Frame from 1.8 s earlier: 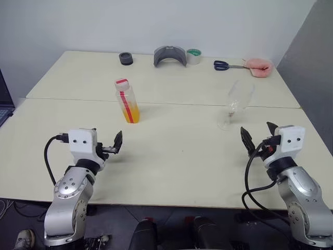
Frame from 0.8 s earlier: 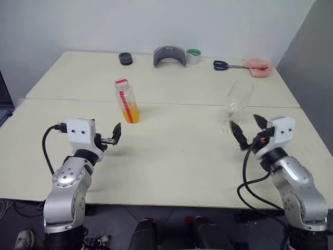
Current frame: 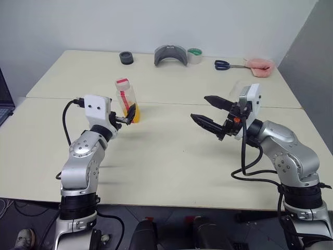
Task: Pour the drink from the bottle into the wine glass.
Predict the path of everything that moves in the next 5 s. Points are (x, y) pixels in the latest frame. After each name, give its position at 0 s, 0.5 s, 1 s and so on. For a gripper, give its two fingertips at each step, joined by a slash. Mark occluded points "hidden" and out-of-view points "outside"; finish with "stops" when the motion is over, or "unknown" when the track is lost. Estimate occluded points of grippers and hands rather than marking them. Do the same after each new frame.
clear bottle of orange drink: (128, 104) (128, 104) (128, 104) (128, 104) (128, 103) (151, 105) (186, 110) (186, 114) (190, 115) stops
white bottle cap with red stripe: (122, 84) (122, 84) (122, 84) (122, 84) (123, 83) (149, 83) (187, 87) (188, 90) (191, 91) stops
left gripper: (110, 99)/(135, 103) (108, 97)/(134, 101) (114, 92)/(138, 95) (117, 88)/(140, 91) (119, 88)/(138, 90) (147, 92)/(160, 96) (186, 99)/(198, 107) (188, 100)/(200, 108) (194, 100)/(205, 109) stops
right gripper: (190, 114)/(204, 97) (190, 111)/(204, 94) (190, 109)/(206, 94) (191, 108)/(207, 93) (191, 105)/(207, 90) (184, 97)/(201, 83) (173, 87)/(191, 75) (177, 87)/(189, 79) (183, 90)/(188, 80) (196, 99)/(195, 81) (186, 95)/(197, 78)

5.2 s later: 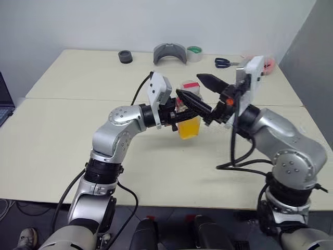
right gripper: (176, 90)/(196, 75) (180, 87)/(195, 78) (181, 86)/(186, 76) (182, 98)/(180, 80) (191, 109)/(199, 87) (185, 95)/(203, 77) (184, 90)/(197, 78) (188, 94)/(193, 80) (191, 100)/(189, 81) (203, 102)/(207, 78) (183, 104)/(196, 79)

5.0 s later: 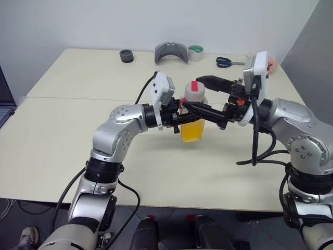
white bottle cap with red stripe: (195, 91) (195, 91) (195, 91) (194, 90) (194, 89) (194, 89) (195, 88) (196, 88) (213, 54) (238, 120) (240, 147)
right gripper: (183, 104)/(196, 79) (184, 94)/(198, 76) (189, 95)/(203, 76) (194, 94)/(208, 76) (201, 94)/(215, 76) (201, 95)/(214, 77) (193, 96)/(203, 80) (185, 89)/(192, 78) (200, 54)/(211, 44) (227, 118)/(240, 114) (229, 142)/(243, 141)

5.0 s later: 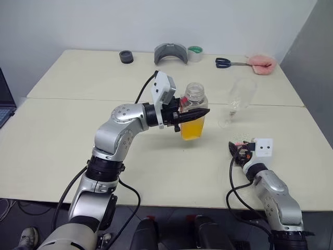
clear bottle of orange drink: (194, 112) (192, 111) (152, 96) (120, 96) (116, 104) (116, 105) (115, 105) (112, 106) stops
white bottle cap with red stripe: (240, 147) (244, 152) (244, 152) (246, 153) (246, 153) (246, 153) (243, 152) stops
clear wine glass: (239, 102) (239, 102) (240, 103) (243, 103) (242, 103) (241, 103) (239, 103) (237, 102) (237, 103) (217, 101) (168, 103)
left gripper: (200, 99)/(210, 109) (198, 99)/(209, 109) (151, 84)/(165, 88) (114, 84)/(130, 85) (109, 96)/(126, 98) (107, 112)/(129, 119) (133, 120)/(150, 136) (147, 122)/(162, 139) (150, 118)/(165, 134) (136, 125)/(153, 139) (98, 143)/(121, 153)
right gripper: (229, 142)/(243, 141) (226, 134)/(247, 126) (196, 127)/(207, 106) (181, 122)/(192, 102) (181, 123)/(193, 104) (194, 133)/(207, 118) (225, 126)/(245, 120) (221, 117)/(241, 114) (226, 110)/(234, 110) (207, 111)/(215, 110) (163, 115)/(172, 111)

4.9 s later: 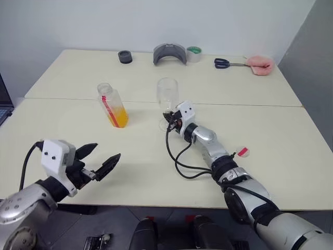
clear bottle of orange drink: (112, 106) (111, 106) (110, 106) (112, 106) (112, 106) (112, 106) (113, 106) (119, 98) (130, 86) (140, 75) (145, 68)
left gripper: (98, 144)/(121, 154) (100, 140)/(122, 150) (94, 125)/(116, 130) (88, 118)/(111, 121) (94, 111)/(117, 114) (105, 104)/(126, 107) (108, 106)/(124, 109) (114, 97)/(129, 102) (125, 81)/(138, 91) (133, 69)/(145, 82) (142, 59)/(146, 76)
right gripper: (163, 113)/(171, 111) (163, 121)/(177, 111) (177, 135)/(189, 116) (182, 141)/(192, 120) (182, 139)/(193, 119) (183, 135)/(195, 116) (184, 133)/(197, 116) (183, 126)/(198, 109) (181, 113)/(198, 97) (180, 104)/(199, 89) (183, 104)/(202, 89)

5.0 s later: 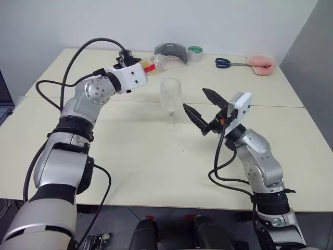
clear bottle of orange drink: (145, 68) (148, 68) (146, 66) (145, 66) (146, 66) (147, 65) (147, 64) (147, 63) (146, 63) (148, 60) (111, 52)
left gripper: (142, 59)/(146, 76) (145, 58)/(147, 76) (144, 55)/(144, 74) (143, 55)/(142, 73) (144, 54)/(142, 73) (145, 52)/(142, 72) (145, 51)/(143, 71) (145, 51)/(143, 70) (144, 51)/(142, 70) (145, 47)/(144, 67) (104, 58)/(118, 63)
right gripper: (183, 104)/(202, 89) (190, 106)/(210, 92) (191, 104)/(211, 90) (190, 104)/(210, 90) (188, 104)/(209, 89) (188, 104)/(208, 90) (188, 104)/(208, 90) (188, 104)/(208, 89) (187, 104)/(208, 89) (185, 104)/(205, 89) (186, 120)/(202, 101)

